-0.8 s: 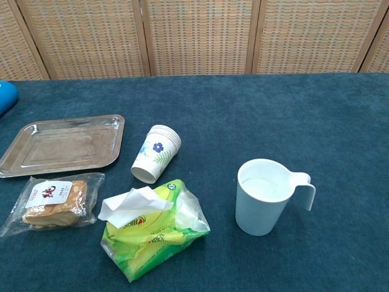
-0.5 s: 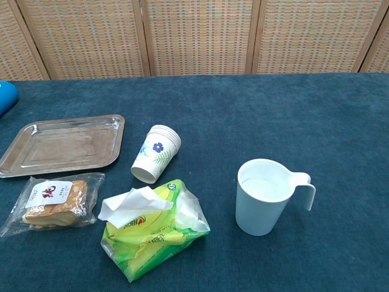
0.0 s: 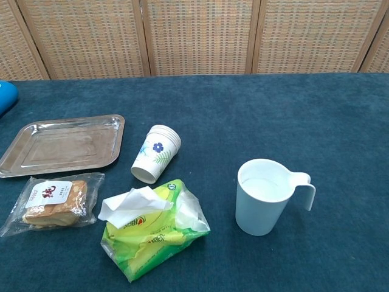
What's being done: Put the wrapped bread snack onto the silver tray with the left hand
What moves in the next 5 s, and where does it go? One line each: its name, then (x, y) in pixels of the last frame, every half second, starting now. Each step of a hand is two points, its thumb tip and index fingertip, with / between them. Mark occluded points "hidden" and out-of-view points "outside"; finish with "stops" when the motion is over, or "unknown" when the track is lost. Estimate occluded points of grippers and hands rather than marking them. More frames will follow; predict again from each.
wrapped bread snack: (54, 203) (54, 203) (54, 203) (54, 203) (54, 203) (54, 203) (51, 206) (48, 204) (40, 189) (23, 158) (10, 127)
left robot hand: outside outside outside (0, 207)/(36, 138) (0, 221)/(58, 151) (24, 235)/(81, 164) (35, 228)/(79, 178) (42, 217)/(73, 182) (32, 196)/(58, 164) (12, 165)/(33, 133) (0, 136)/(13, 104)

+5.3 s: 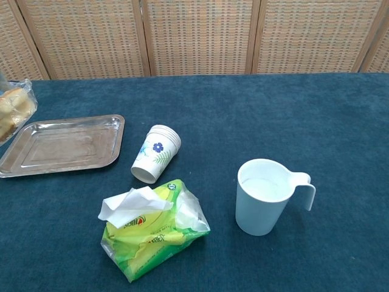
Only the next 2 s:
wrapped bread snack: (7, 114) (18, 120) (47, 150) stops
left robot hand: (0, 122)/(9, 89) (0, 126)/(24, 96) (0, 131)/(22, 68) outside outside

